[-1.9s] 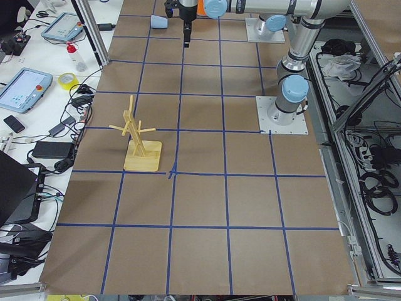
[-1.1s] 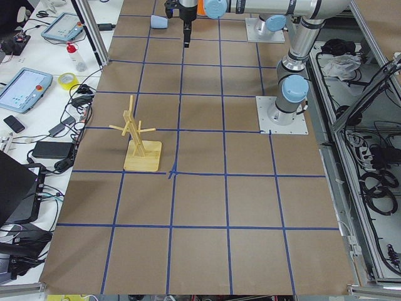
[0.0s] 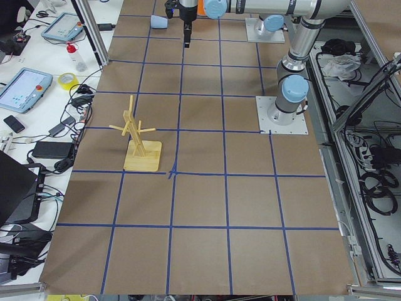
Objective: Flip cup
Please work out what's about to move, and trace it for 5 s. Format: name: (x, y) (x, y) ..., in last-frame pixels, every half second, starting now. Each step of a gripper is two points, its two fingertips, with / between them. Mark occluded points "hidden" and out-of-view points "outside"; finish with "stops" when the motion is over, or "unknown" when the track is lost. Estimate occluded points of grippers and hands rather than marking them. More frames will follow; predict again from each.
light blue cup: (159, 23) (159, 23) (159, 23) (159, 23) (159, 23) (159, 22) (158, 21) (158, 21) (158, 23) (159, 25) (163, 38)
robot's right gripper: outside (165, 4)/outside (163, 16)/(162, 8) (162, 23)/(162, 15) (161, 25)/(161, 17) (161, 26)/(161, 20) (161, 24)/(161, 22) (160, 23)/(160, 21) (160, 22)/(159, 20) (164, 27)/(162, 25) (168, 41)/(165, 39)

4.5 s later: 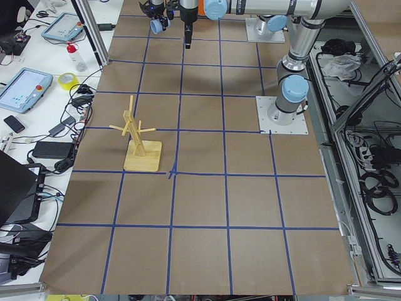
light blue cup: (159, 25) (164, 38) (169, 51) (172, 59) (175, 64) (177, 68) stops
robot's left gripper: (188, 49)/(188, 37) (188, 49)/(188, 37) (188, 49)/(188, 37) (188, 49)/(188, 37) (187, 49)/(188, 37) (188, 49)/(188, 37) (188, 49)/(188, 37) (187, 49)/(188, 37) (187, 50)/(187, 38) (187, 51)/(187, 39) (181, 62)/(181, 49)
robot's right gripper: (164, 28)/(162, 26) (168, 41)/(165, 40) (174, 53)/(170, 53) (177, 61)/(173, 61) (180, 65)/(176, 65) (181, 67)/(177, 67) (185, 70)/(171, 69) (178, 52)/(163, 50) (182, 10)/(169, 6) outside outside

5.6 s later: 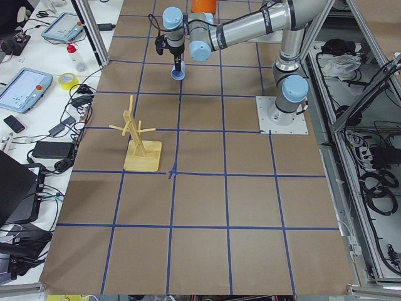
light blue cup: (179, 70) (179, 70) (179, 70) (179, 70) (179, 70) (175, 69) (166, 69) (156, 85) (152, 94) (152, 99) (152, 103)
robot's left gripper: (179, 70)/(179, 56) (180, 71)/(180, 56) (178, 75)/(178, 61) (178, 74)/(177, 61) (178, 71)/(178, 64) (177, 66)/(177, 63) (166, 63)/(166, 62) (157, 79)/(157, 78) (148, 88)/(148, 87) (150, 93)/(151, 93) (152, 95)/(152, 95)

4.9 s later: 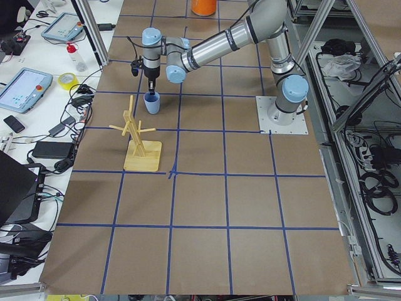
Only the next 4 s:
robot's left gripper: (152, 95)/(152, 95) (149, 93)/(150, 85) (162, 75)/(163, 64) (187, 51)/(188, 40) (193, 47)/(193, 34) (187, 46)/(186, 34) (187, 49)/(186, 37) stops

